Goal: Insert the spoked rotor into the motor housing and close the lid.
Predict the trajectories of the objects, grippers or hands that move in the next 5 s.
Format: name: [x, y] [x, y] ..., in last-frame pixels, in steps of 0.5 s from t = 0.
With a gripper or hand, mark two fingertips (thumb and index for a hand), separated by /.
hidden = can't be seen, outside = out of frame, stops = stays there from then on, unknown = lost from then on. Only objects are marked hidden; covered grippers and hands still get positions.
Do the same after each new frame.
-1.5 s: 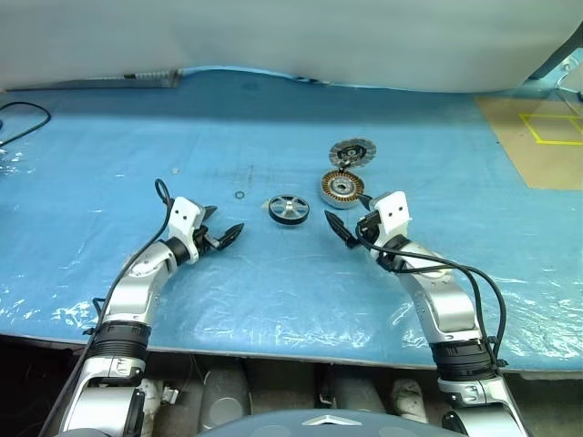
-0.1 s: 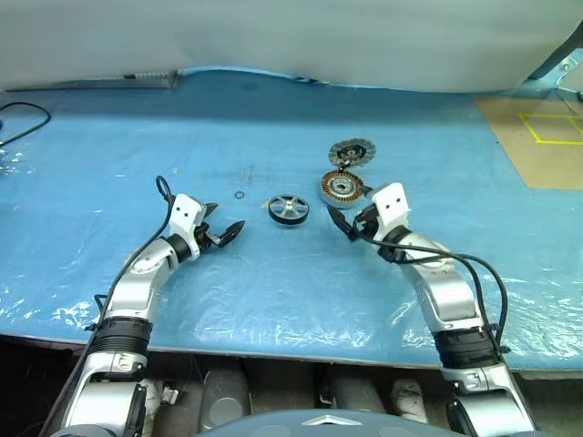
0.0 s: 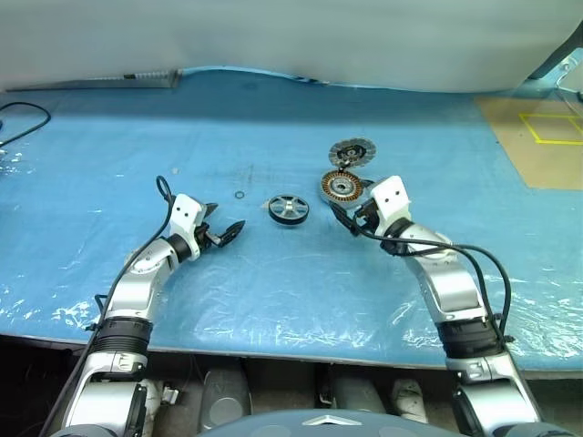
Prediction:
copper-wound motor housing with lid: [343, 183] [343, 183] [343, 183] [339, 198] [334, 228] [320, 233] [334, 229] [365, 218] [374, 215] [374, 215] [356, 216]
left gripper: [219, 204]/[246, 220] [238, 220]/[260, 244] [257, 236]/[275, 267] [261, 237]/[279, 269] [261, 235]/[280, 267] [260, 236]/[279, 267] [260, 233]/[278, 265] stops
right gripper: [329, 200]/[361, 180] [328, 208]/[351, 186] [327, 215]/[341, 191] [334, 225]/[339, 205] [328, 255]/[335, 233] [307, 266]/[323, 239] [324, 266]/[341, 235] [334, 261]/[352, 230] [345, 237]/[363, 212] [354, 241]/[369, 217] [344, 241]/[353, 222]
human hand: outside outside outside outside outside [405, 257]/[394, 267] [374, 235]/[375, 252] [396, 214]/[396, 229] outside outside outside

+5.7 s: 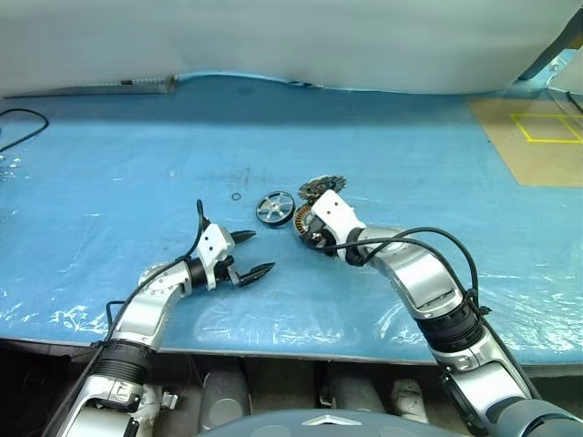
small dark ring washer: [240, 195] [240, 195] [240, 195] [240, 195] [240, 195] [242, 195] [245, 196] [253, 214] [286, 227] [322, 215] [327, 220]
left gripper: [256, 232]/[275, 263] [252, 224]/[272, 252] [247, 212]/[268, 238] [229, 191]/[252, 210] [224, 182]/[248, 196] [233, 186]/[255, 198] [241, 190]/[254, 199] [251, 210]/[256, 217] [284, 222]/[287, 231] [320, 210]/[323, 218] [326, 217]/[329, 221]
right gripper: [303, 240]/[314, 223] [316, 241]/[334, 221] [332, 242]/[359, 218] [327, 244]/[355, 221] [323, 243]/[351, 220] [322, 241]/[349, 218] [321, 241]/[349, 217] [322, 245]/[348, 221] [325, 251]/[351, 226] [328, 251]/[355, 226] [328, 251]/[357, 227]

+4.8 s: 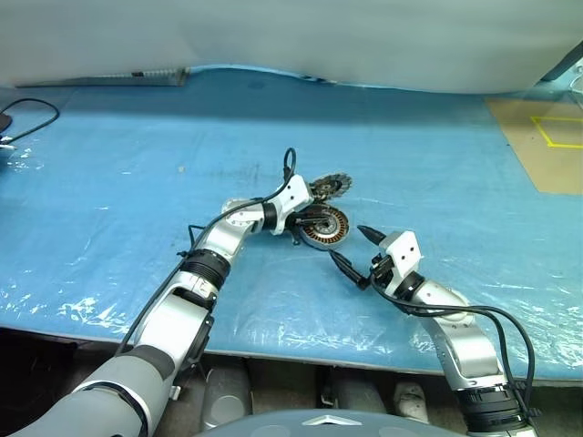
left gripper: [326, 216]/[329, 219] [327, 218]/[330, 223] [329, 223]/[332, 229] [325, 219]/[328, 224] [321, 216]/[324, 219] [296, 223]/[300, 226] [280, 235]/[283, 238] [280, 239]/[282, 241] [282, 239]/[285, 242] [285, 241]/[287, 244] [287, 243]/[289, 246]
right gripper: [329, 250]/[357, 226] [328, 251]/[356, 228] [328, 252]/[356, 229] [337, 237]/[359, 220] [345, 222]/[362, 212] [338, 215]/[345, 211] [321, 223]/[324, 219] [317, 225]/[320, 221] stops

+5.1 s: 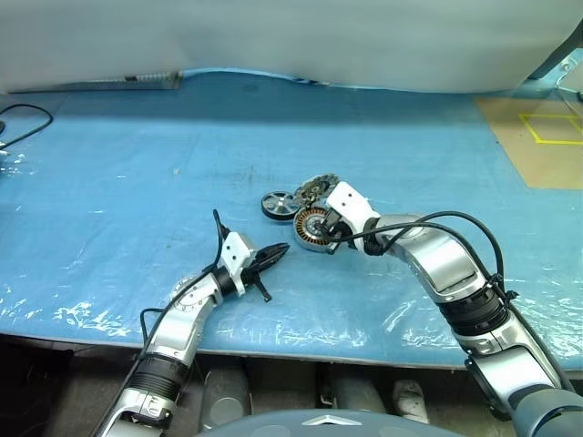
left gripper: [287, 243]/[290, 247] [288, 243]/[291, 246] [289, 242]/[291, 245] [288, 242]/[291, 245] [289, 241]/[291, 244] [281, 237]/[284, 240] [261, 227]/[264, 230] [257, 200]/[264, 206] [271, 185]/[286, 194] [274, 193]/[284, 208] [275, 198]/[285, 213]
right gripper: [318, 229]/[321, 225] [318, 226]/[321, 222] [312, 225]/[315, 221] [312, 224]/[315, 220] [319, 224]/[322, 220] [316, 224]/[319, 221] [314, 223]/[317, 220] [320, 225]/[322, 222] [330, 230]/[332, 227] stops

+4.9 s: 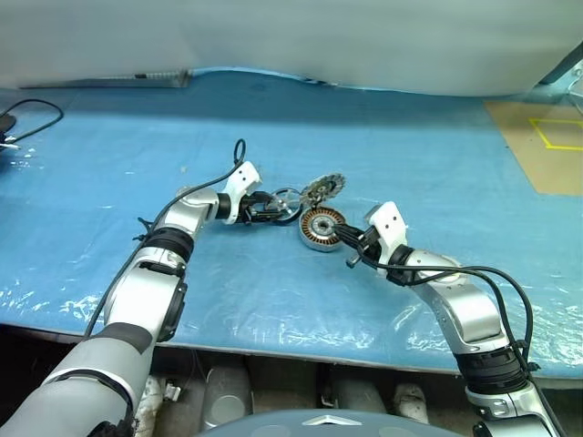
black-rimmed spoked rotor: [284, 206] [288, 206] [284, 207] [242, 218] [241, 217] [245, 214] [259, 219] stops
left gripper: [274, 198]/[285, 214] [281, 202]/[286, 211] [277, 202]/[282, 212] [239, 223]/[245, 230] [231, 219]/[239, 239] [233, 213]/[240, 236] [234, 198]/[243, 222] [254, 196]/[261, 219] [258, 205]/[265, 228] [256, 206]/[263, 225] [255, 209]/[260, 231]

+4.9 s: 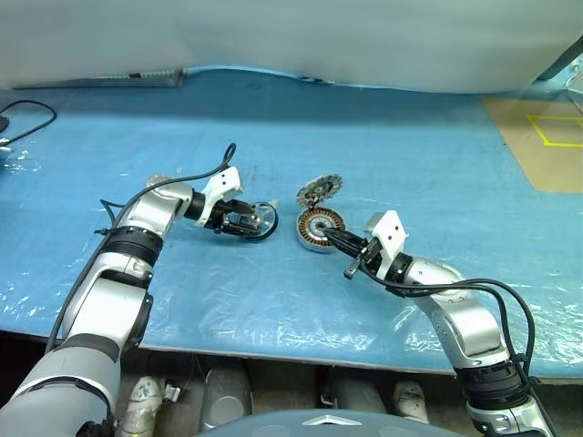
black-rimmed spoked rotor: [258, 221] [258, 218] [260, 217] [258, 219] [251, 223] [279, 222] [308, 222] [322, 220] stops
left gripper: [255, 210]/[260, 231] [255, 206]/[261, 228] [257, 205]/[264, 225] [256, 211]/[260, 224] [251, 218]/[252, 225] [280, 218]/[281, 225] [309, 218]/[310, 226] [324, 218]/[325, 226] [322, 218]/[322, 226] stops
right gripper: [322, 231]/[324, 228] [320, 232]/[322, 229] [320, 232]/[322, 229] [319, 232]/[321, 228] [319, 230]/[322, 227] [330, 233]/[333, 229] [342, 235]/[345, 232] [347, 238]/[349, 234] [344, 240]/[347, 236] stops

